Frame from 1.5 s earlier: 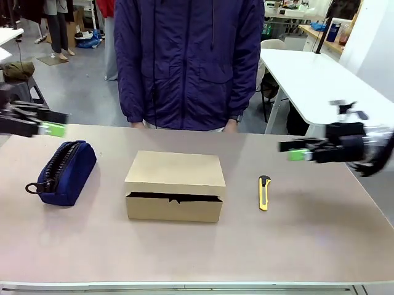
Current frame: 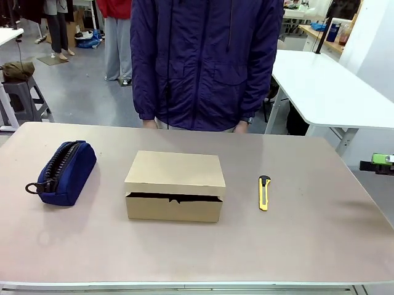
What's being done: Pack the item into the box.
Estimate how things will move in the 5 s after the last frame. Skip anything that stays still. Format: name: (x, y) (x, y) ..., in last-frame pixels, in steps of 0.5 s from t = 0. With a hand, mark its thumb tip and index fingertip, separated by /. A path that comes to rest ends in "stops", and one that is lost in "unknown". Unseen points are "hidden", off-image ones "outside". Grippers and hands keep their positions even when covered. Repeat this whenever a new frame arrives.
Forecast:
brown cardboard box: (175, 186) (175, 185) (175, 185) (178, 173) (182, 163) (190, 160) stops
hand on the left: (158, 133)/(154, 141) (155, 128)/(151, 135) (145, 132)/(145, 148) (155, 112)/(150, 129) (140, 125)/(147, 149) (138, 132)/(149, 153) (158, 128)/(161, 136) (165, 130)/(164, 136) (168, 131)/(164, 137) (159, 127)/(156, 131) (153, 132)/(149, 139)
hand on the right: (234, 136)/(237, 144) (232, 134)/(234, 141) (235, 148)/(227, 167) (229, 131)/(229, 152) (223, 115)/(217, 133) (232, 128)/(228, 147) (216, 138)/(223, 148) (211, 141)/(220, 147) (213, 135)/(217, 143) (218, 128)/(222, 132) (224, 133)/(228, 138)

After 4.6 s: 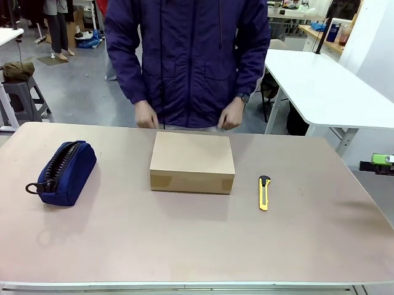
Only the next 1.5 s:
hand on the left: (157, 125)/(153, 130) (152, 134)/(148, 141) stops
hand on the right: (219, 127)/(224, 129) (225, 134)/(229, 140) (226, 135)/(230, 141) (228, 135)/(231, 143)

